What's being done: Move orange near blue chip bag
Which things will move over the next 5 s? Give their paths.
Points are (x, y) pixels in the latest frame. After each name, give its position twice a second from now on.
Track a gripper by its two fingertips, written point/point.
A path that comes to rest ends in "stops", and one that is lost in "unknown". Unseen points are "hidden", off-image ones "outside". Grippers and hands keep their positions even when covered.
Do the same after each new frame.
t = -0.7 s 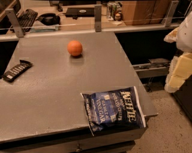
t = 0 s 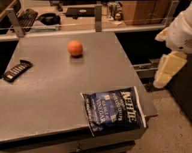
orange: (75, 48) (75, 48) (75, 48) (75, 48) (75, 48) (75, 48) (75, 48) (74, 48) (78, 49) (84, 52) (86, 60)
robot gripper: (157, 86)/(156, 38) (136, 75)/(138, 35) (115, 65)/(120, 31) (96, 56)/(104, 29) (85, 55)/(95, 30) (79, 57)/(88, 33) (71, 58)/(78, 39) (68, 55)/(72, 41) (73, 55)/(74, 43) (80, 59)/(79, 45) (84, 69)/(80, 53)

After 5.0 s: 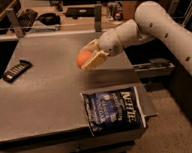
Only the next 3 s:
orange: (86, 60) (87, 68) (87, 73) (88, 77) (89, 79) stops
robot gripper: (84, 69)/(80, 53) (85, 77)/(80, 60) (86, 83)/(80, 65) (87, 88)/(81, 67) (90, 94)/(82, 65) (101, 97)/(88, 59) (112, 93)/(100, 56)

